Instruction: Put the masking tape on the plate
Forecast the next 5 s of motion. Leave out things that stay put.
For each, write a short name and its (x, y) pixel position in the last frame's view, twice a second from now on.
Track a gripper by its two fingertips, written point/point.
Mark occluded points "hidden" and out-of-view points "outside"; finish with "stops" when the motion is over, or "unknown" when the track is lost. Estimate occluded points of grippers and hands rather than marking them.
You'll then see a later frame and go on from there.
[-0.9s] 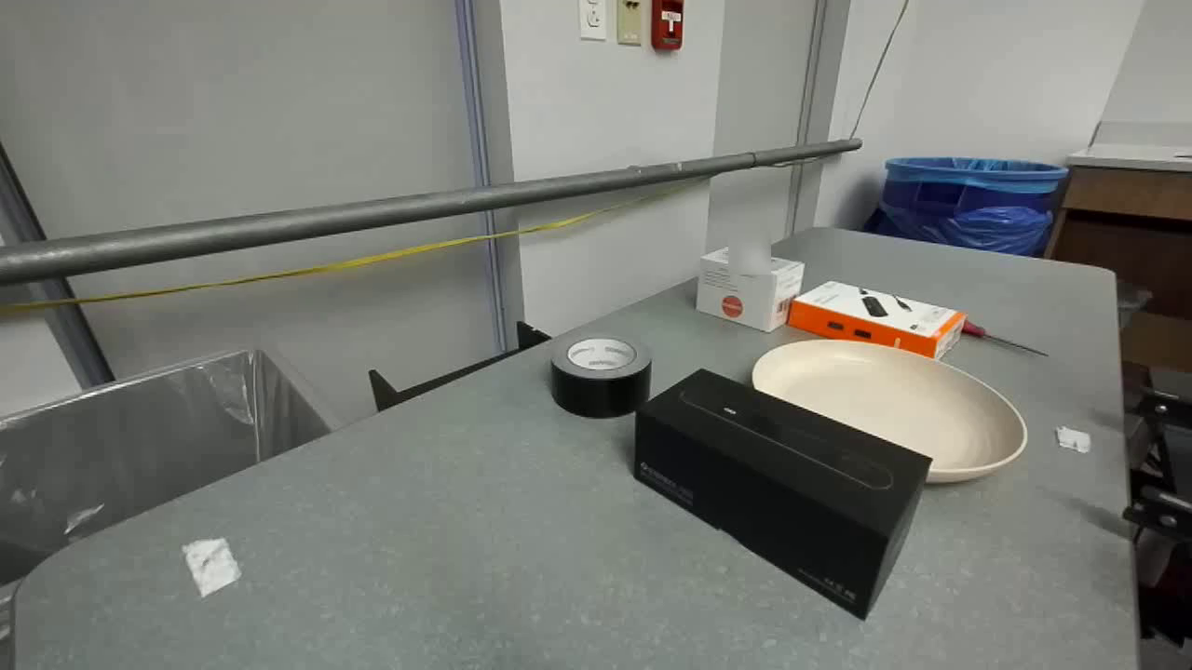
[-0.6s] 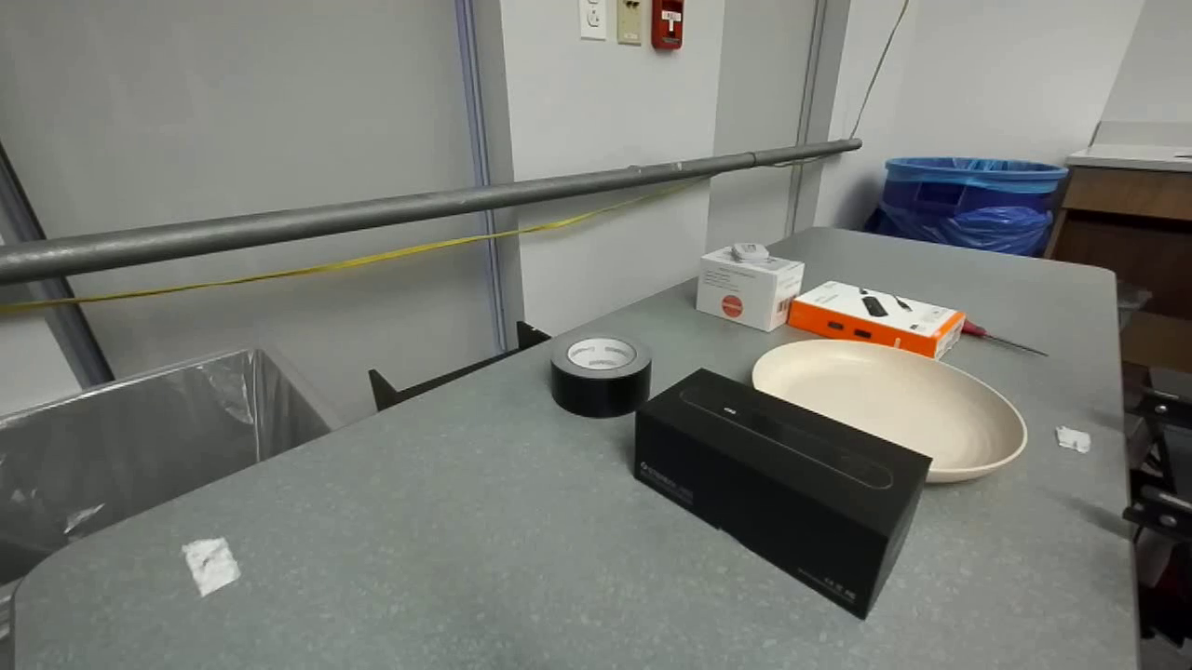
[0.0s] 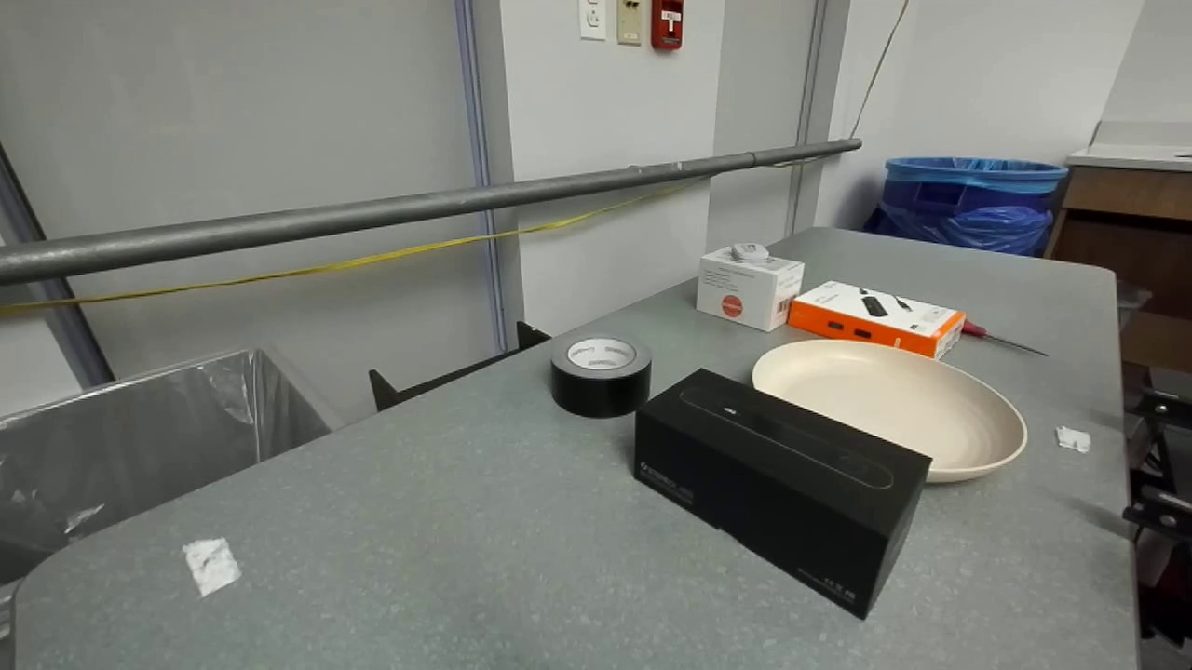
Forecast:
black tape roll: (600, 376) (600, 376) (600, 376) (600, 376) (600, 376) (600, 376) (600, 376) (600, 376) (599, 346) (598, 310) (736, 331)
robot gripper: outside (717, 91)/(782, 102) (717, 86)/(782, 99) (664, 191)/(729, 193) (623, 268)/(688, 261) (602, 302)/(666, 292) (607, 338)/(669, 322) (620, 359)/(664, 345) (625, 333)/(653, 324) (628, 295)/(640, 292) (758, 315)/(768, 311)

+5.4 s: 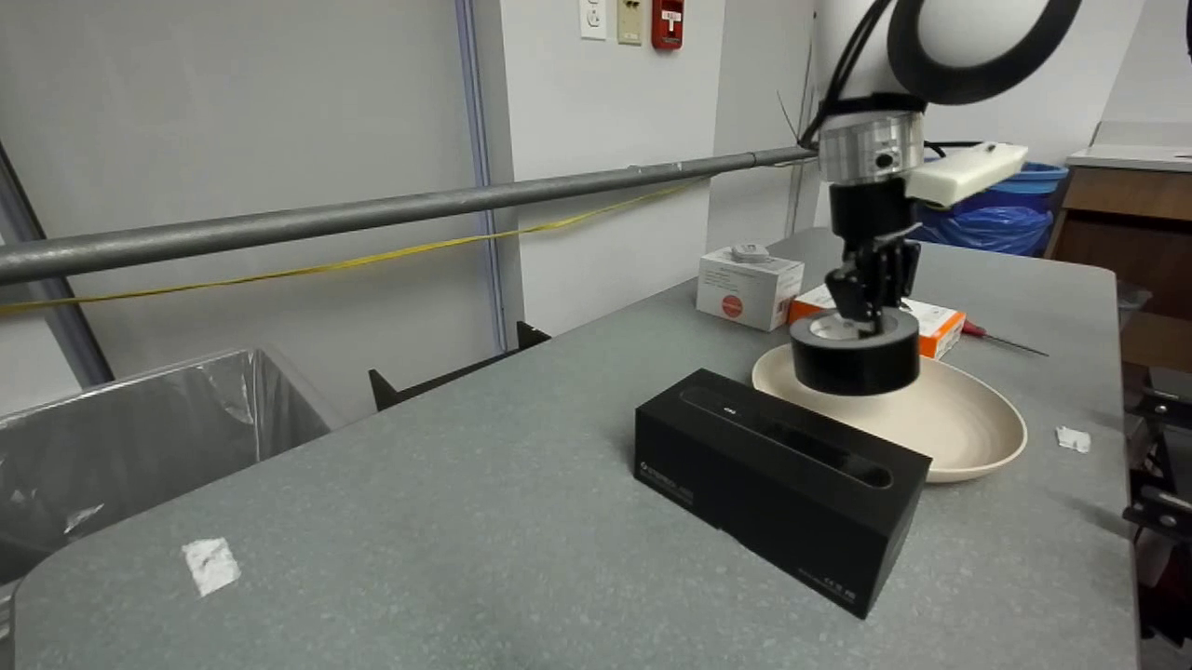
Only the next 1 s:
black tape roll: (855, 352) (864, 389) (864, 395)
robot gripper: (870, 335)/(879, 329) (874, 383)/(885, 372) (847, 370)/(888, 346)

